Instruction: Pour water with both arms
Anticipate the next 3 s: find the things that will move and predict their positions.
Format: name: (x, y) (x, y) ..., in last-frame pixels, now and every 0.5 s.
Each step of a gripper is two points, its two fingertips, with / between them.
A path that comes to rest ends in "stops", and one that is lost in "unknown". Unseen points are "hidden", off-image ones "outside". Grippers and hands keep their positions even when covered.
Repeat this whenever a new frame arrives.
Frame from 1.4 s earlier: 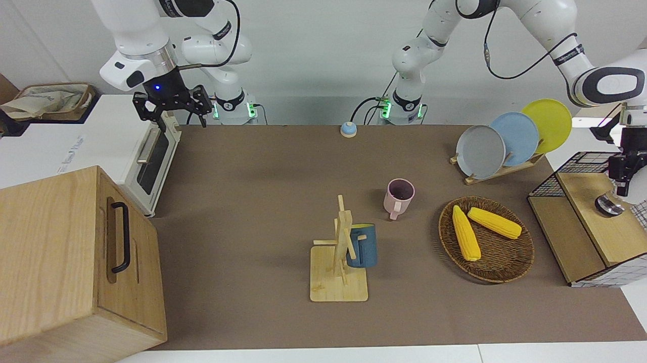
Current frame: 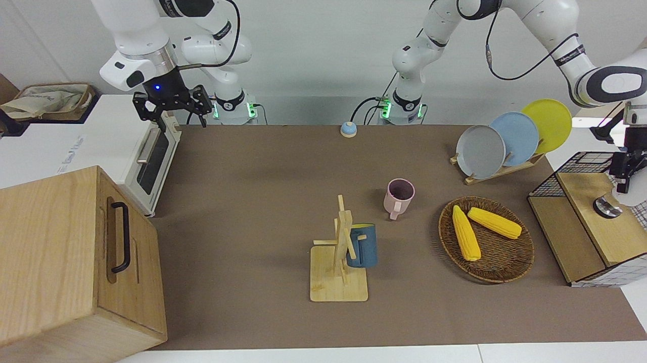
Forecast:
right gripper: (621, 192)/(646, 188) (615, 177)/(642, 176) (609, 163)/(639, 164) (590, 149)/(622, 149) (557, 140)/(591, 140) (510, 142)/(547, 143) (470, 143)/(508, 146)

